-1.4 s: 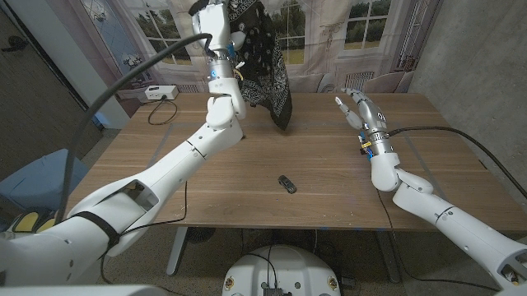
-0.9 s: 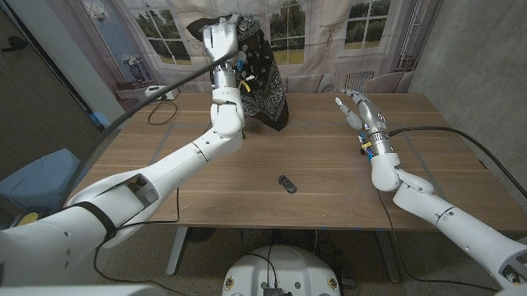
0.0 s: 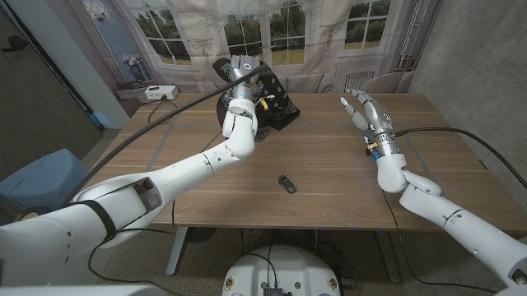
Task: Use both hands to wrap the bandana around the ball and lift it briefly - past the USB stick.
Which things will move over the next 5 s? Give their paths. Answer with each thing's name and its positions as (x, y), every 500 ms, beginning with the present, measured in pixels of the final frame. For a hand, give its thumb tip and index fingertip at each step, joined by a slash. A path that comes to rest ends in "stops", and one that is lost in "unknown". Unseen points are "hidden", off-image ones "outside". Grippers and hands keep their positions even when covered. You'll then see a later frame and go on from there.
black paisley bandana: (258, 100) (265, 115) (268, 127) (273, 139) (279, 149) (282, 146) (278, 137) (271, 127) (270, 139) stops
small dark toy car: (287, 184) (287, 184) (287, 184) (288, 185) (293, 190) (300, 197) stops
left robot hand: (263, 70)/(256, 61) (270, 96)/(263, 90) (268, 117)/(260, 113) (275, 126)/(258, 129) (278, 132)/(259, 138) (279, 123)/(259, 144) (274, 112)/(254, 133) (266, 99)/(244, 114) (261, 97)/(241, 103) (260, 84)/(238, 80) (257, 76)/(237, 69)
right robot hand: (342, 99)/(347, 90) (343, 98)/(348, 90) (342, 98)/(347, 90) (341, 98)/(347, 90) (341, 98)/(347, 90) (341, 98)/(346, 90) (339, 98)/(345, 89) (338, 98)/(343, 89) (335, 97)/(341, 89) (333, 97)/(338, 89) (330, 95)/(333, 89)

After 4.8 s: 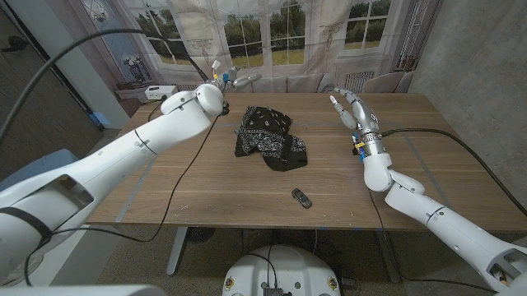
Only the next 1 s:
left robot hand: (261, 76)/(240, 68) (249, 76)/(233, 71) (249, 72)/(237, 68)

